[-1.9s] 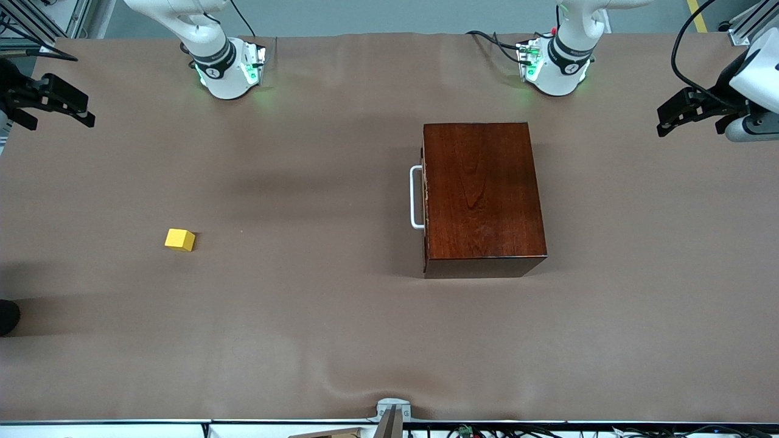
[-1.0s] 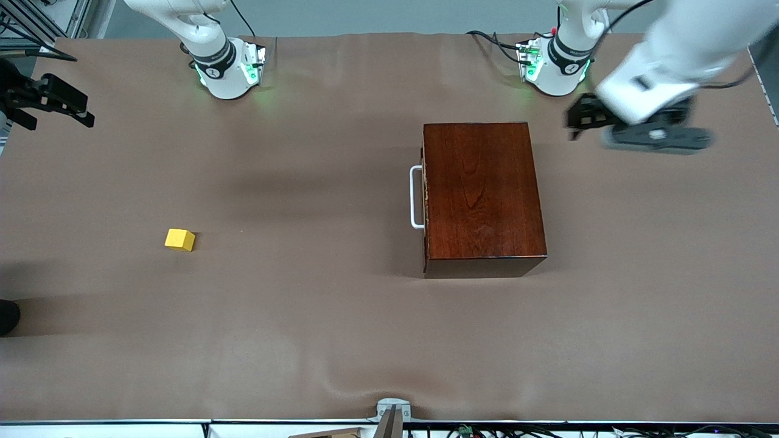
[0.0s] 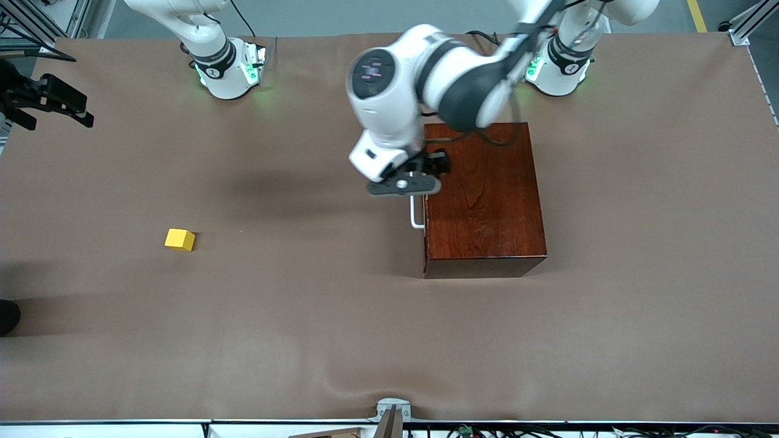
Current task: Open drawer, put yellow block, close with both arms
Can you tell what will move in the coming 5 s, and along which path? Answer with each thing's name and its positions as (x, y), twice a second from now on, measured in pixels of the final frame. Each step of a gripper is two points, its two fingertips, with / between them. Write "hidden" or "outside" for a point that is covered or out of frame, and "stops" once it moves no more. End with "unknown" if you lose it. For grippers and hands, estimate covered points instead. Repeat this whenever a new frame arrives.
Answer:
wooden drawer with white handle: (471, 198) (471, 198) (471, 198) (471, 198) (470, 198) (469, 198) (456, 198) (444, 199) (439, 200) stops
robot's left gripper: (395, 181)/(435, 178) (377, 191)/(412, 187) (378, 193)/(411, 189) (380, 195)/(412, 189) (383, 196)/(414, 189) (381, 197)/(412, 189) (366, 196)/(398, 190) (352, 196)/(385, 191) (347, 197)/(380, 192) stops

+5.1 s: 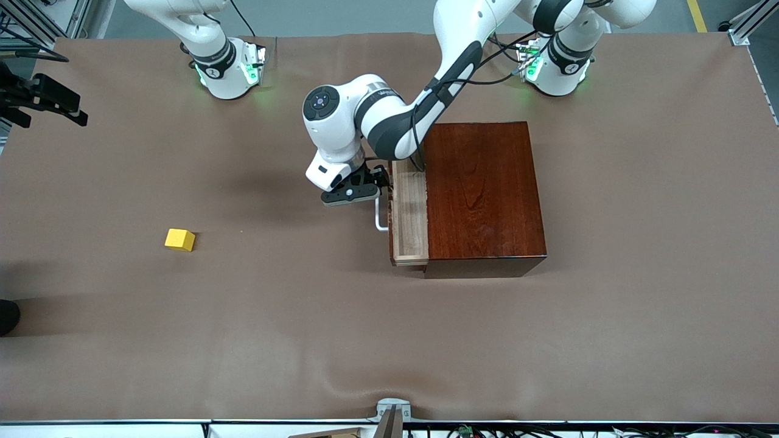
robot's left gripper: (345, 198)/(378, 192) (344, 198)/(377, 192) (333, 196)/(367, 192) (333, 196)/(367, 192) (316, 180)/(352, 177) (345, 147)/(387, 140) (453, 145)/(502, 131) (554, 161)/(607, 148) (617, 164)/(671, 154) (637, 159)/(689, 152) (635, 137)/(685, 132)
robot's right gripper: (31, 123)/(84, 121) (31, 123)/(84, 121) (31, 123)/(84, 121) (31, 123)/(84, 121) (29, 125)/(82, 124) (48, 152)/(97, 151) (75, 191)/(120, 190) (104, 211)/(146, 209) (120, 227)/(158, 227) (129, 229)/(165, 230) (143, 234)/(176, 236)

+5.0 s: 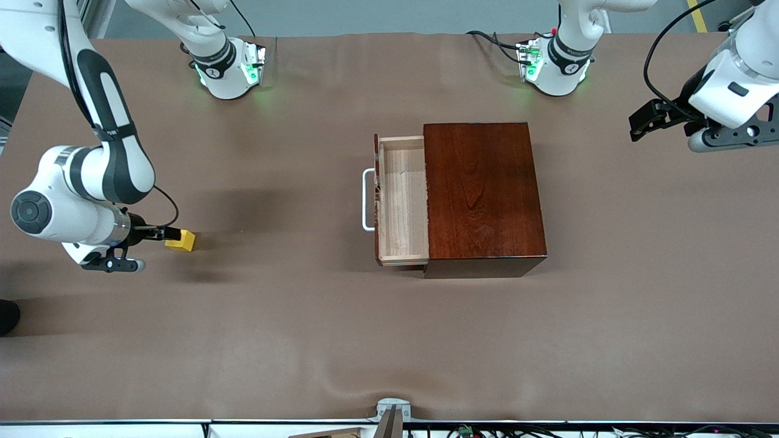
yellow block: (180, 240) (180, 240) (180, 240) (180, 240) (181, 239) (194, 231) (207, 223) (226, 213) (268, 196) (307, 188) (346, 180)
robot's right gripper: (143, 234)/(176, 236) (149, 237)/(180, 239) (156, 237)/(184, 238) (164, 235)/(185, 236) (170, 234)/(187, 235) (167, 232)/(185, 232) (178, 223)/(196, 227) (218, 203)/(236, 212) (259, 188)/(276, 201) (302, 170)/(316, 187) (344, 171)/(354, 191)

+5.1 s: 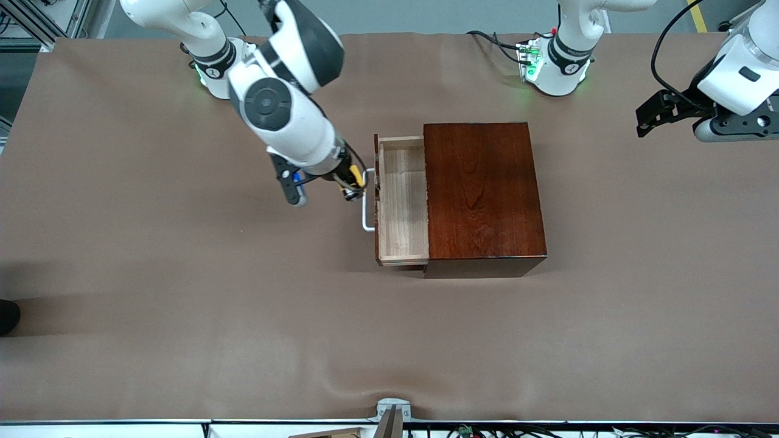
yellow block: (352, 179) (386, 181) (397, 185) (401, 189) stops
robot's left gripper: (641, 133)/(693, 131) (640, 134)/(691, 132) (634, 135)/(686, 133) (634, 135)/(685, 133) (634, 135)/(685, 133) (631, 133)/(683, 133) (589, 128)/(641, 130) (503, 144)/(552, 141) (409, 166)/(451, 155) (350, 187)/(382, 167) (320, 200)/(345, 178)
robot's right gripper: (350, 171)/(359, 191) (385, 174)/(391, 193) (397, 178)/(402, 198) (405, 180)/(409, 199) (402, 180)/(408, 206) (399, 174)/(406, 208) (377, 176)/(384, 214) (324, 178)/(337, 217) (243, 174)/(264, 212) (165, 160)/(195, 193) (96, 125)/(142, 143)

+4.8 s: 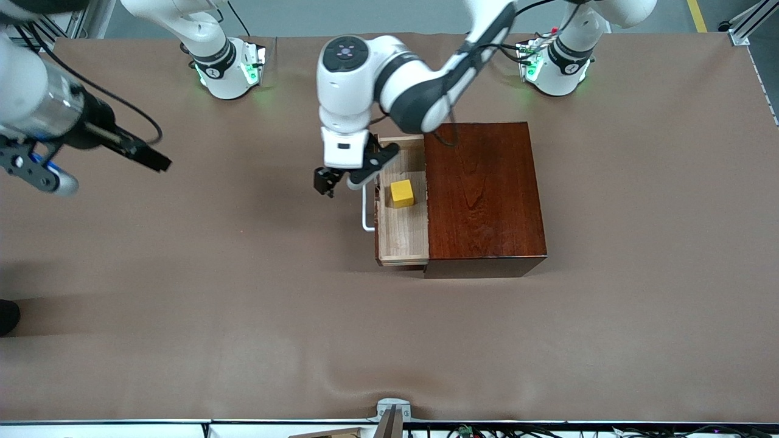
wooden drawer with white handle: (424, 200) (424, 200) (424, 200) (428, 199) (438, 198) (455, 198) (463, 198) (469, 198) stops
robot's left gripper: (329, 195)/(357, 173) (325, 210)/(346, 187) (335, 218)/(353, 193) (344, 219)/(360, 194) (358, 222)/(373, 195) (377, 224)/(390, 195) (392, 225)/(403, 195) (398, 224)/(408, 193) (386, 219)/(404, 188) (428, 202)/(455, 169) (505, 209)/(544, 182)
robot's right gripper: (125, 139)/(166, 164) (59, 115)/(110, 124) (63, 119)/(113, 122) (42, 118)/(94, 119) stops

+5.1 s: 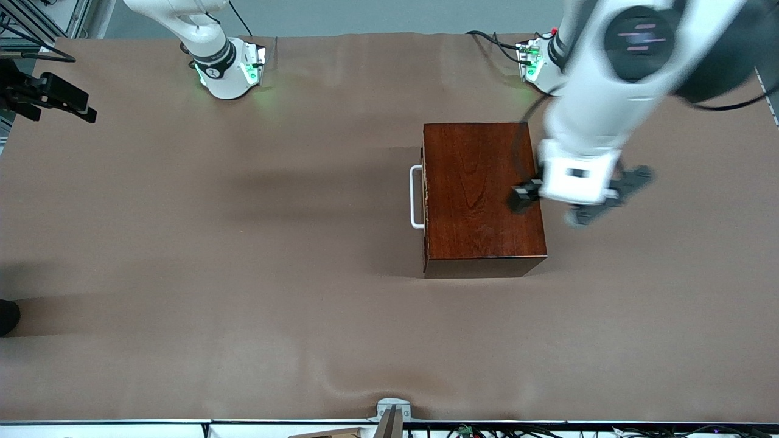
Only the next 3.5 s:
robot's left gripper: (521, 209)/(561, 183) (617, 188)/(667, 173) (651, 166)/(705, 156) (659, 164)/(714, 157) (662, 151)/(717, 147) (655, 139)/(707, 136) (637, 120)/(687, 118) (651, 117)/(703, 114)

